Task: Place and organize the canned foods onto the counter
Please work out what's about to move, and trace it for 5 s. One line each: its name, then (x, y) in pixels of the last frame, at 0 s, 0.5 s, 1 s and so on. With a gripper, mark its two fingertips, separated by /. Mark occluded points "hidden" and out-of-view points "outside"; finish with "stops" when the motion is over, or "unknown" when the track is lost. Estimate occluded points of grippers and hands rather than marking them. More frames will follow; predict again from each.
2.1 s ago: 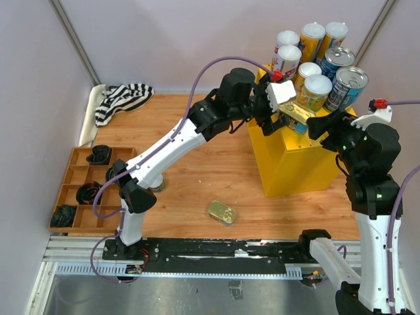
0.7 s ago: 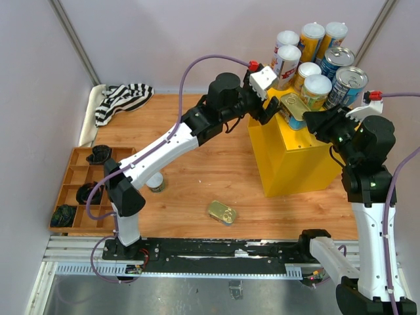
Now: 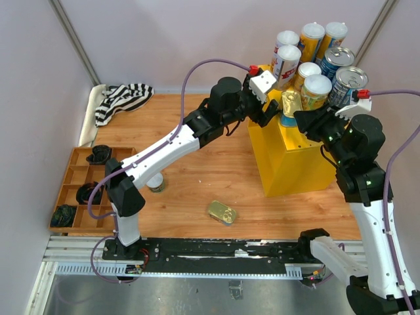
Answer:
robot's left gripper: (266, 93)/(280, 110) (264, 92)/(279, 109) (265, 93)/(279, 109) (264, 94)/(279, 110) (263, 93)/(277, 109) (231, 115)/(249, 132) (204, 191)/(217, 210) (221, 191)/(227, 214) (228, 194)/(231, 218) (232, 204)/(229, 229) (230, 206)/(228, 228)
robot's right gripper: (296, 112)/(302, 114) (295, 106)/(302, 109) (295, 108)/(311, 112) (296, 115)/(300, 115) (288, 122)/(291, 122) (288, 119)/(292, 119) (276, 123)/(294, 116) (273, 132)/(288, 121) (274, 136)/(290, 124) stops

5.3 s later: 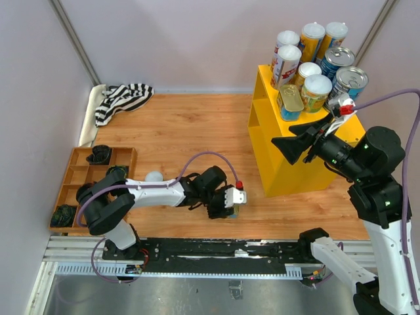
blue Spam can with gold lid: (231, 206) (227, 195) (225, 185) (222, 180) (224, 181) (227, 178) (237, 171) (258, 153) (272, 137) (271, 131) (271, 124)
robot's left gripper: (227, 204)/(227, 217) (223, 196)/(224, 209) (223, 182)/(226, 197) (223, 172)/(225, 189) (224, 178)/(225, 195) (225, 177)/(225, 194) (228, 166)/(229, 191) (208, 125)/(221, 156) (221, 137)/(230, 166) (214, 138)/(222, 169) (218, 142)/(225, 172)
robot's right gripper: (272, 138)/(287, 127) (242, 173)/(253, 152) (247, 185)/(257, 156) (239, 196)/(242, 165) (230, 195)/(232, 166) (226, 191)/(227, 172) (232, 187)/(233, 171) (262, 159)/(271, 144) (267, 144)/(277, 128) (260, 121)/(265, 109) (278, 140)/(280, 122)

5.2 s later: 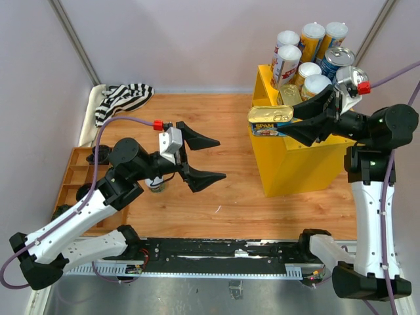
blue Spam can with gold lid: (270, 121) (284, 119) (287, 121) (290, 124) (292, 126) (295, 129) (299, 133) (298, 133) (299, 133) (300, 132) (302, 130)
robot's left gripper: (219, 143)/(226, 173) (221, 144)/(228, 174) (240, 128)/(251, 146) (261, 115)/(269, 133) (271, 121)/(277, 142) (278, 123)/(284, 144) (282, 124)/(289, 145) (278, 120)/(288, 139) (277, 119)/(287, 139) (277, 119)/(287, 139) (279, 117)/(289, 136)
robot's right gripper: (279, 126)/(282, 112) (292, 124)/(296, 110) (294, 125)/(299, 113) (294, 133)/(299, 120) (295, 136)/(301, 124) (296, 136)/(306, 119) (298, 134)/(312, 114) (304, 120)/(323, 103) (315, 125)/(337, 122) (308, 141)/(323, 139) (311, 139)/(320, 139)

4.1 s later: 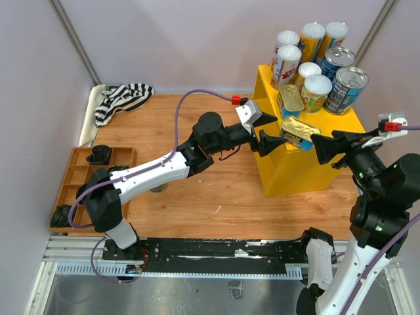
small green can with white lid: (155, 182) (155, 182) (155, 182) (155, 182) (155, 182) hidden hidden hidden hidden (216, 139) (224, 127)
robot's left gripper: (277, 119)/(287, 139) (278, 118)/(288, 138) (280, 118)/(289, 137) (273, 118)/(285, 141) (162, 123)/(186, 120) (138, 177)/(161, 168) (145, 190)/(166, 183) (149, 185)/(165, 181) (170, 157)/(188, 159) (207, 138)/(221, 151) (219, 123)/(233, 136)
robot's right gripper: (314, 133)/(332, 130) (308, 141)/(321, 140) (313, 138)/(321, 138) (308, 138)/(326, 137) (302, 128)/(328, 118) (295, 132)/(319, 119) (294, 137)/(320, 123) (292, 139)/(317, 124) (291, 138)/(316, 124) (278, 154)/(293, 130) (264, 124)/(282, 97)

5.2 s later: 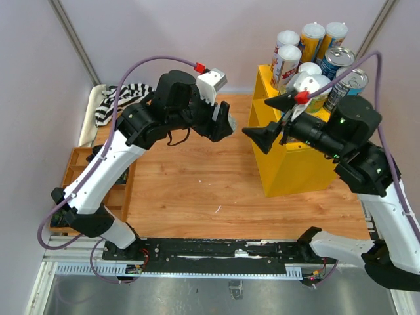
small green can with white lid: (224, 123) (226, 114) (225, 117) (223, 114) (224, 111) (226, 110) (226, 110) (227, 112) (227, 112) (236, 123) (288, 112)
robot's left gripper: (216, 119)/(232, 130) (218, 110)/(235, 121) (219, 116)/(235, 127) (214, 115)/(231, 126) (215, 107)/(233, 117) (218, 109)/(235, 119) (222, 110)/(237, 120) (224, 113)/(240, 123) (225, 113)/(240, 122) (220, 99)/(237, 113) (204, 82)/(221, 91)
robot's right gripper: (243, 129)/(264, 102) (234, 142)/(257, 117) (222, 129)/(247, 103) (219, 139)/(240, 108) (222, 150)/(241, 120) (218, 135)/(242, 108) (212, 130)/(235, 104) (212, 124)/(231, 102) (214, 122)/(231, 103) (223, 130)/(240, 112) (268, 120)/(290, 104)

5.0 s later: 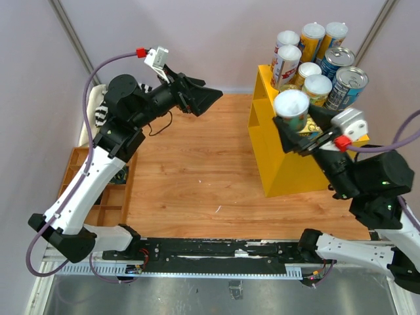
small green can with white lid: (292, 111) (344, 94) (342, 95) (370, 130) (346, 126) (331, 115) (305, 72) (304, 62) (334, 85) (338, 104) (340, 110)
robot's left gripper: (204, 82)/(221, 91) (215, 77)/(229, 85) (222, 76)/(234, 85) (226, 76)/(236, 86) (231, 80)/(240, 90) (232, 81)/(240, 93) (232, 81)/(240, 94) (229, 81)/(238, 96) (229, 84)/(238, 99) (229, 85)/(238, 101) (230, 86)/(238, 102)
robot's right gripper: (274, 115)/(298, 100) (341, 83)/(373, 74) (313, 102)/(342, 93) (356, 130)/(382, 130) (331, 124)/(359, 124) (327, 124)/(355, 121) (274, 82)/(301, 63) (283, 62)/(306, 52) (325, 90)/(351, 85) (319, 107)/(342, 104) (330, 112)/(356, 110)

